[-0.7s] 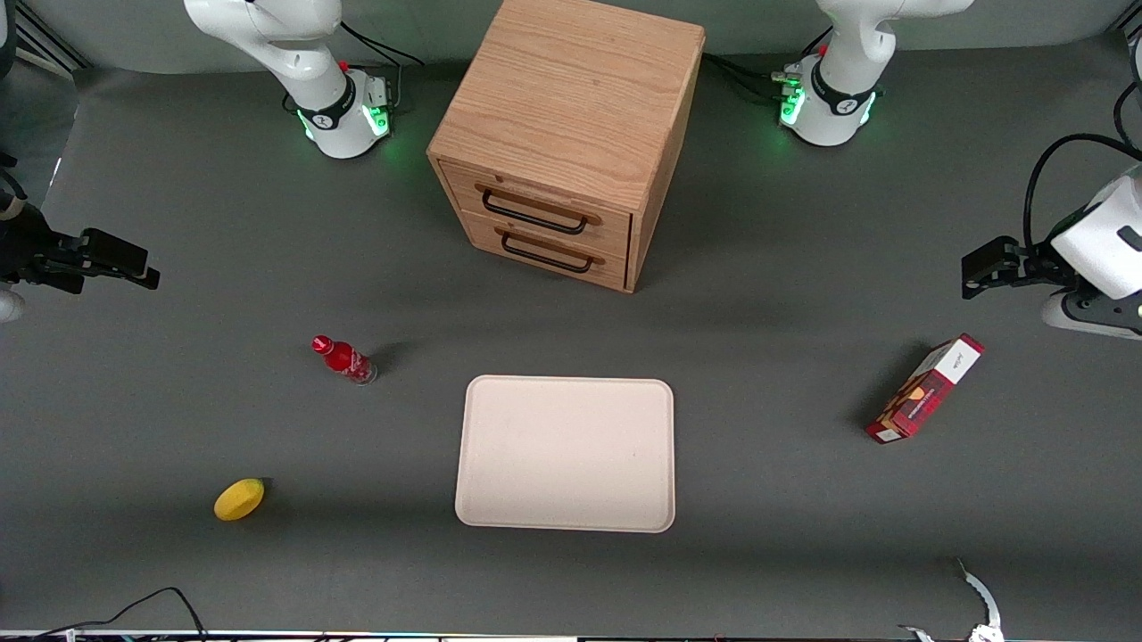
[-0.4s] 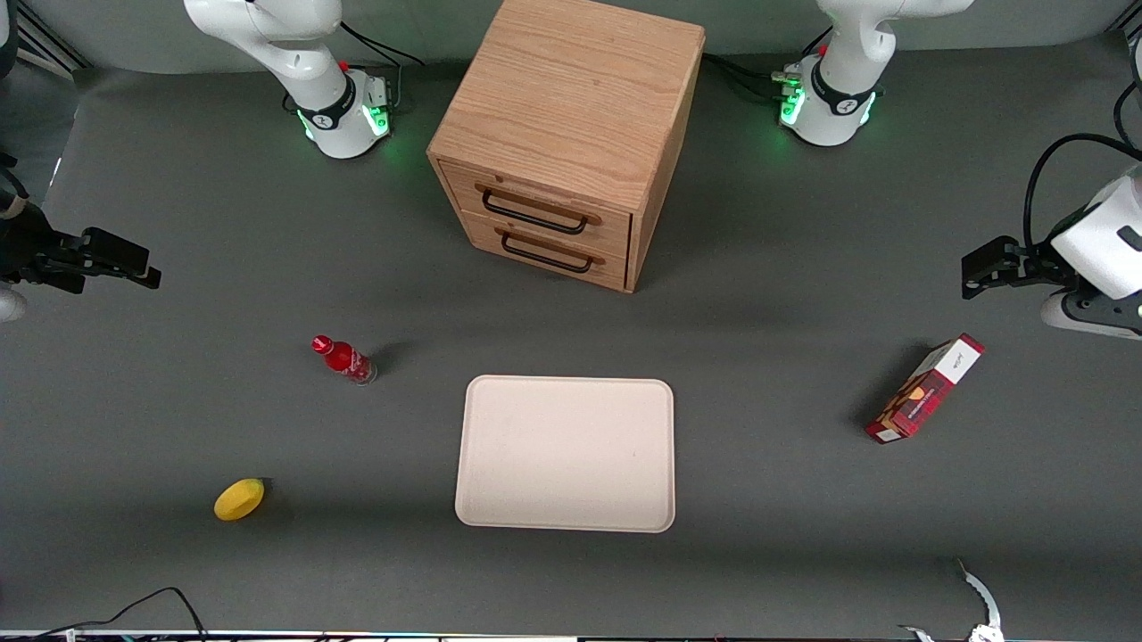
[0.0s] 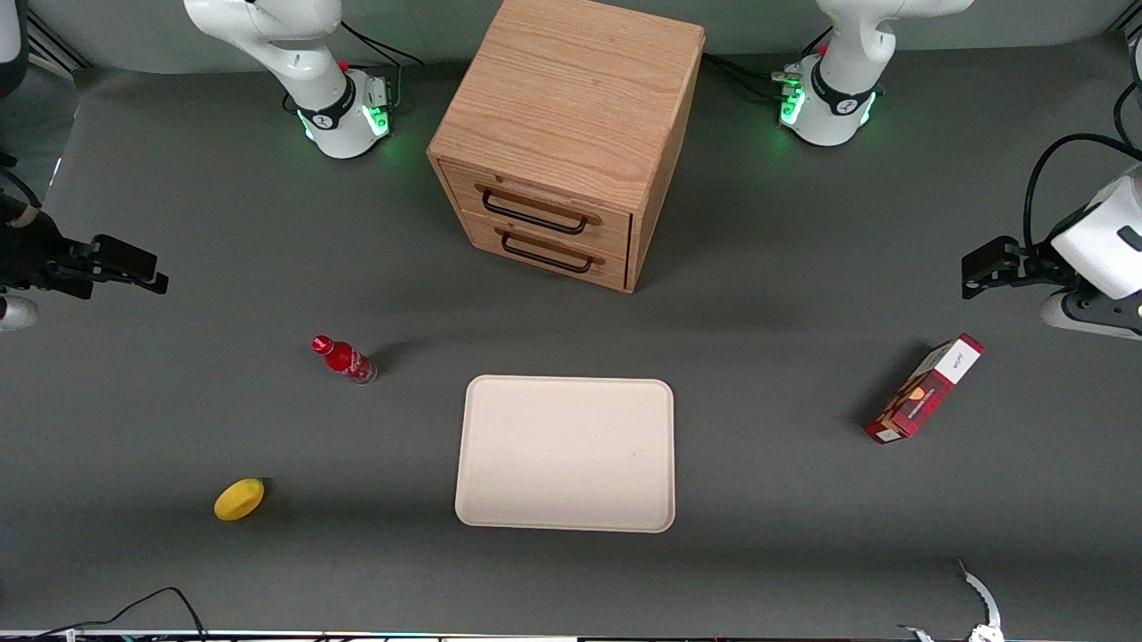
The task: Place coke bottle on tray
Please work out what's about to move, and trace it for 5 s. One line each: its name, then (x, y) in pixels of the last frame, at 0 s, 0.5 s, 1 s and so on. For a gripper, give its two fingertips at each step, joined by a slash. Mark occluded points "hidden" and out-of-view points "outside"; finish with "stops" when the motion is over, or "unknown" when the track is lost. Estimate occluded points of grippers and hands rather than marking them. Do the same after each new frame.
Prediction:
red coke bottle: (346, 360) (346, 360) (346, 360) (346, 360) (346, 360) (346, 360) (347, 360) (330, 352) (290, 335) (273, 330) (359, 397)
gripper: (97, 294)/(166, 289) (177, 349)/(242, 342) (238, 363)/(296, 356) (275, 359)/(328, 352) (299, 354)/(347, 347) (305, 354)/(349, 347) (317, 352)/(342, 348) (316, 350)/(333, 347) (253, 324)/(274, 321) (223, 315)/(246, 312) (333, 385)/(355, 379)

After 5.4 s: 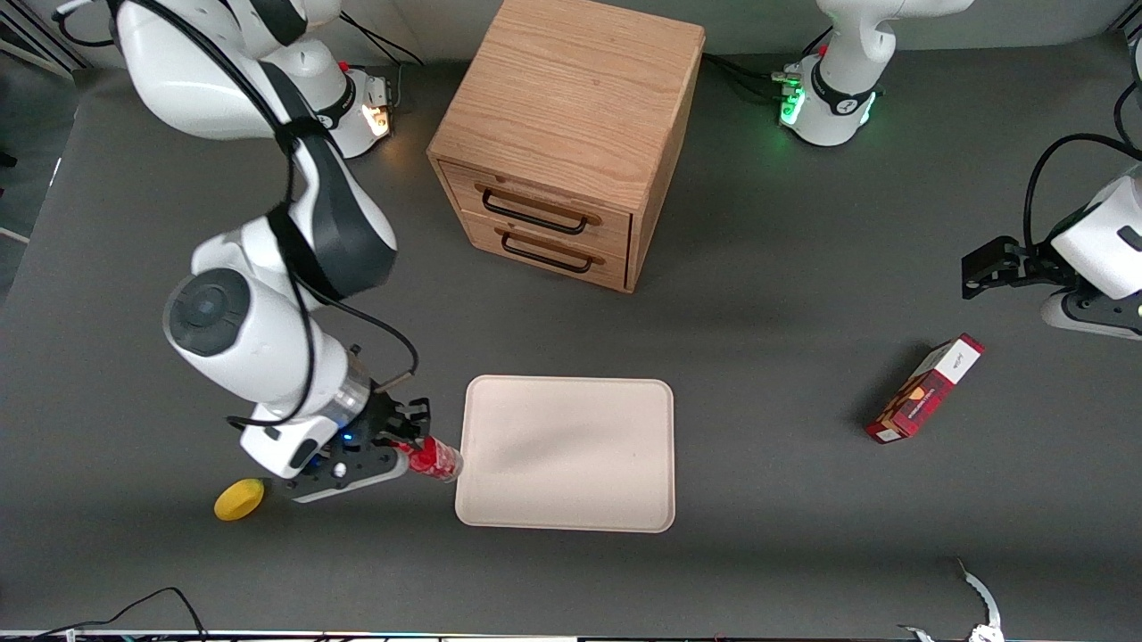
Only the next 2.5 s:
red coke bottle: (428, 457) (463, 477) (476, 485) stops
gripper: (399, 451)/(420, 445) (434, 471)/(453, 466) (455, 478)/(473, 473) (447, 482)/(481, 473) (383, 474)/(442, 465) (256, 410)/(320, 407)

